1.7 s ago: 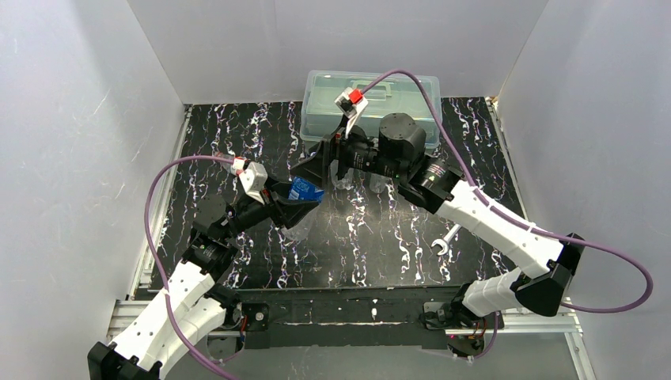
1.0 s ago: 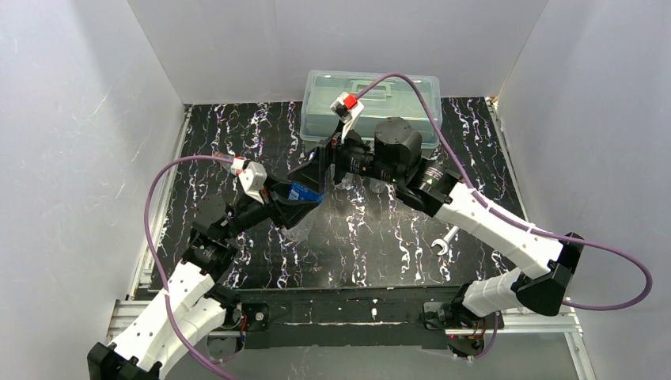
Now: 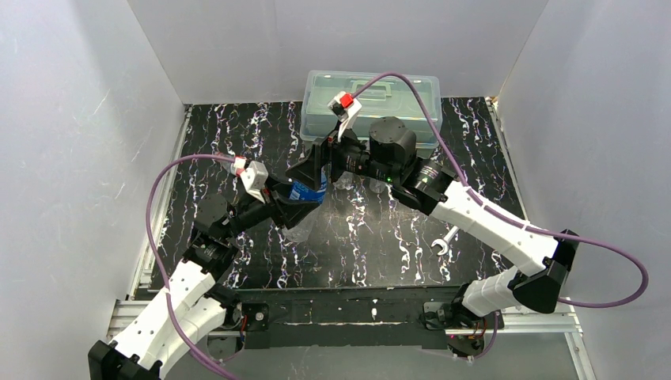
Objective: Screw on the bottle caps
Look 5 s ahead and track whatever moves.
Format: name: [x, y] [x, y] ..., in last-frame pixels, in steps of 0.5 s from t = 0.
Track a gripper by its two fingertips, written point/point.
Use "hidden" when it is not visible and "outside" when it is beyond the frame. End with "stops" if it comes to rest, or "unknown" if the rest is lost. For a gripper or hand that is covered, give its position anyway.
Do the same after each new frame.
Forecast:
clear bottle with blue label: [304, 205] [307, 204] [308, 204] [307, 203] [307, 205] [309, 209] [311, 211] [311, 211] [310, 208] [305, 200] [296, 193]
robot's right gripper: [286, 170]/[306, 152] [287, 173]/[307, 153] [291, 174]/[313, 155] [297, 175]/[320, 156] [318, 136]/[343, 120] [326, 144]/[336, 136] [314, 161]/[324, 148] [316, 169]/[325, 157] [318, 168]/[323, 162] [312, 161]/[320, 157] [307, 153]/[317, 151]

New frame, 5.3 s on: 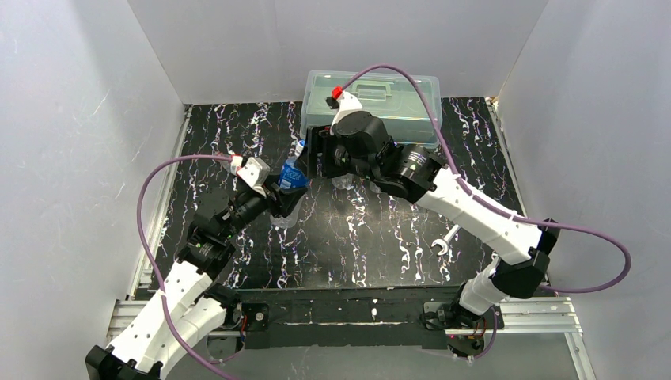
clear bottle with blue label: [290, 190] [303, 202] [310, 213] [311, 216] [311, 215] [310, 211] [300, 198] [290, 192] [291, 198] [307, 217] [308, 224]
white bottle cap: [301, 146] [318, 162] [328, 180] [330, 185] [329, 182] [326, 177] hidden hidden [305, 158] [328, 183] [330, 191]
robot's left gripper: [294, 175]/[306, 186] [307, 190]/[316, 203] [319, 202]/[323, 216] [319, 203]/[323, 218] [320, 202]/[323, 217] [316, 196]/[322, 210] [298, 178]/[309, 189] [287, 178]/[300, 188] [302, 193]/[311, 206] [317, 212]/[320, 227] [318, 214]/[320, 229]
robot's right gripper: [297, 161]/[321, 157] [328, 151]/[355, 133] [323, 174]/[334, 154] [321, 179]/[328, 162] [321, 177]/[326, 167] [317, 169]/[321, 162] [299, 149]/[308, 147] [291, 152]/[308, 150] [322, 148]/[345, 128] [329, 184]/[333, 165] [328, 186]/[330, 170]

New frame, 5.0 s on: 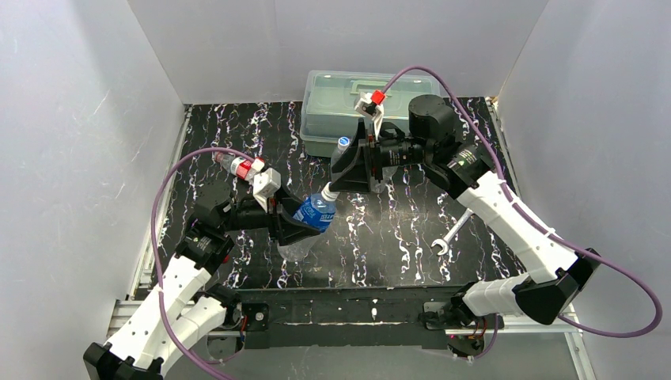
clear bottle with blue label: [308, 224] [308, 224] [308, 220] [302, 199] [296, 193] [305, 209] [312, 224] [312, 225] [308, 213] [302, 198] [299, 197]
white bottle cap: [330, 191] [329, 190] [328, 185] hidden [307, 153] [324, 173] [335, 189] [334, 191] [327, 180] [318, 166] hidden
robot's left gripper: [318, 214]/[320, 229] [319, 213]/[321, 228] [318, 208]/[321, 223] [304, 185]/[314, 197] [298, 180]/[309, 192] [314, 202]/[319, 216] [322, 216]/[323, 230] [323, 216]/[323, 230] [324, 215]/[324, 229] [315, 195]/[322, 208] [303, 188]/[313, 199]
robot's right gripper: [329, 185]/[331, 169] [327, 190]/[328, 178] [325, 185]/[327, 178] [310, 159]/[317, 156] [304, 158]/[328, 152] [342, 151]/[362, 135] [337, 184]/[340, 166] [331, 190]/[334, 173] [330, 188]/[332, 181] [320, 167]/[326, 163] [312, 160]/[320, 158]

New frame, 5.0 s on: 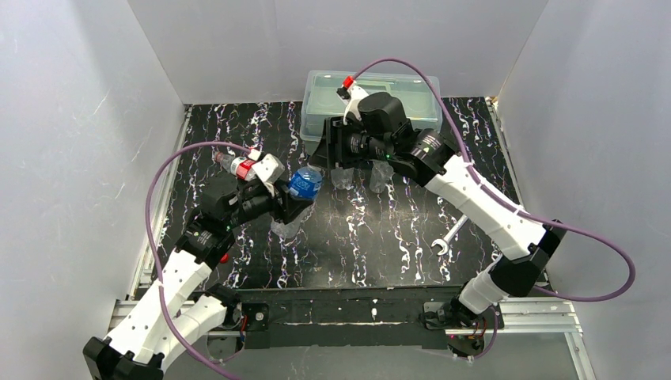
clear bottle with blue label: [299, 197] [301, 204] [309, 217] [310, 223] [310, 220] [309, 217] [295, 202] [288, 202] [301, 216] [308, 223] [308, 224]
white bottle cap: hidden [318, 167] [330, 181] [334, 187] [332, 185] [329, 182] hidden hidden [317, 179] [325, 190] hidden
robot's left gripper: [302, 187]/[312, 199] [306, 192]/[315, 204] [317, 208]/[321, 223] [320, 214]/[322, 229] [321, 215]/[322, 229] [318, 206]/[322, 220] [292, 187]/[303, 199] [285, 190]/[298, 201] [314, 211]/[319, 225] stops
robot's right gripper: [310, 160]/[325, 157] [327, 152]/[353, 140] [344, 169]/[358, 156] [339, 179]/[344, 163] [330, 192]/[333, 178] [326, 184]/[329, 179] [294, 164]/[303, 162] [285, 171]/[313, 161] [320, 173]/[329, 155] [316, 182]/[320, 168] [314, 187]/[316, 179]

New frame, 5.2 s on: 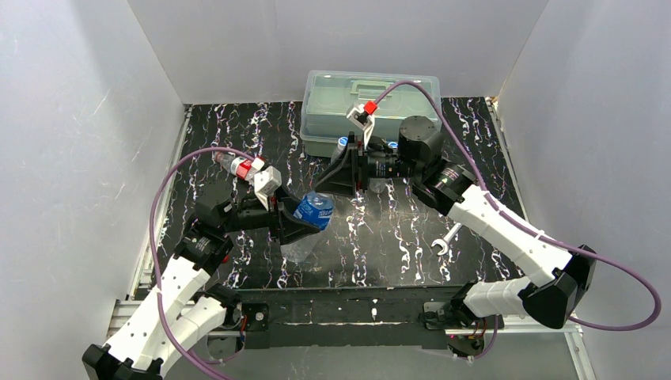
clear bottle with blue label: [308, 224] [303, 208] [293, 197] [292, 198] [303, 215] [307, 222] [307, 223] [298, 212] [287, 202] stops
white bottle cap: hidden hidden hidden [305, 163] [318, 180] hidden hidden hidden hidden hidden [295, 164]
robot's left gripper: [316, 212]/[320, 227] [308, 197]/[316, 210] [291, 179]/[304, 190] [303, 192]/[312, 206] [316, 211]/[317, 227] [316, 213]/[317, 227] [316, 212]/[317, 227] [302, 195]/[311, 209] [285, 189]/[298, 199] [284, 187]/[296, 198] [291, 187]/[302, 200]
robot's right gripper: [314, 187]/[316, 179] [305, 170]/[311, 166] [294, 152]/[307, 151] [333, 136]/[355, 125] [322, 183]/[328, 168] [316, 187]/[319, 176] [313, 185]/[316, 178] [295, 167]/[302, 162] [283, 158]/[294, 156] [291, 165]/[317, 157] [289, 173]/[308, 166]

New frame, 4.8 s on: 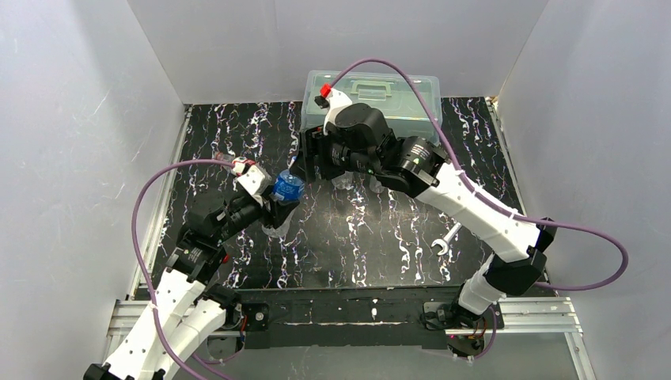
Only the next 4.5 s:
clear bottle with blue label: [284, 200] [288, 202] [301, 200] [398, 195] [429, 184] [425, 168] [418, 163] stops
robot's left gripper: [287, 187]/[299, 199] [292, 188]/[302, 201] [285, 183]/[308, 206] [278, 179]/[305, 196] [273, 176]/[301, 191] stops
robot's right gripper: [291, 169]/[314, 161] [291, 173]/[307, 167] [309, 172]/[319, 169] [415, 172]/[427, 172] [437, 152]/[448, 154] [433, 141]/[443, 143] [426, 138]/[437, 140] [419, 138]/[439, 141] [417, 136]/[438, 138] [415, 128]/[442, 131]

